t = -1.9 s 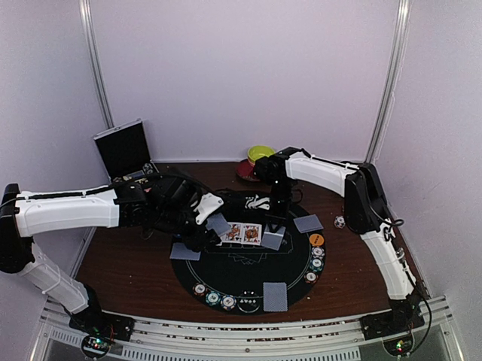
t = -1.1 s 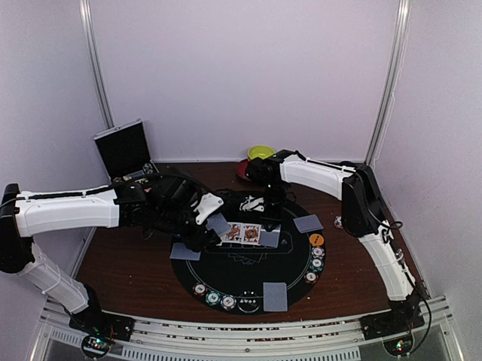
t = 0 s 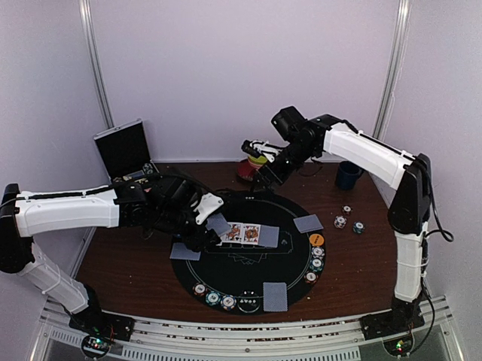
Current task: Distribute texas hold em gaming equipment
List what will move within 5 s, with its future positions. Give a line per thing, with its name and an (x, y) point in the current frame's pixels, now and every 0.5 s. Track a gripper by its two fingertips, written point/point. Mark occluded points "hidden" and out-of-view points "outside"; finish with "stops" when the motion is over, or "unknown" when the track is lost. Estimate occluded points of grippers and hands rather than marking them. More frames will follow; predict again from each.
blue-backed playing card: (218, 224) (218, 224) (218, 224) (218, 223) (218, 224) (222, 225) (225, 222) (242, 217) (269, 229) (287, 236) (290, 245)
robot's right gripper: (252, 193)/(265, 180) (235, 203)/(244, 206) (216, 210)/(224, 214) (208, 223)/(215, 226) (213, 225)/(217, 227) (221, 222)/(224, 224) (230, 221)/(230, 221) (241, 210)/(241, 210) (273, 224)/(273, 224) (291, 230)/(291, 230) (291, 241)/(291, 241)

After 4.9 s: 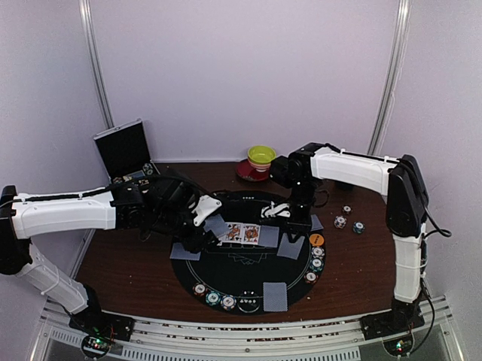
deck of blue-backed cards: (215, 226) (215, 226) (215, 226) (215, 226) (215, 226) (215, 226) hidden hidden hidden (250, 196) (251, 197)
robot's left gripper: (206, 225)/(217, 242) (206, 225)/(217, 242) (206, 225)/(217, 242) (206, 225)/(217, 242) (206, 225)/(217, 242) (206, 224)/(217, 242) (194, 219)/(207, 234) (170, 199)/(185, 207) (202, 181)/(216, 188) (238, 194)/(251, 200) (247, 197)/(261, 203)
robot's right gripper: (293, 241)/(293, 241) (290, 238)/(290, 238) (291, 230)/(291, 230) (290, 232)/(290, 227) (290, 233)/(290, 219) (283, 215)/(291, 190) (289, 192)/(308, 171) (287, 187)/(308, 168) (297, 178)/(319, 162) (309, 174)/(332, 160) (309, 175)/(332, 161)

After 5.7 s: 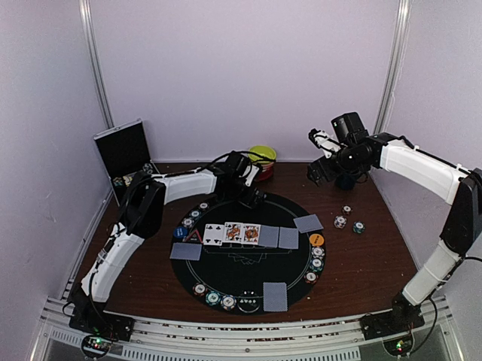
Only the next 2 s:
robot's left gripper: (243, 192)/(263, 202) (231, 176)/(253, 188) (166, 178)/(195, 189) (127, 201)/(157, 210) (120, 199)/(150, 208)
robot's right gripper: (309, 176)/(332, 162) (324, 164)/(349, 154) (349, 171)/(376, 162) (368, 189)/(397, 182) (367, 190)/(396, 182)

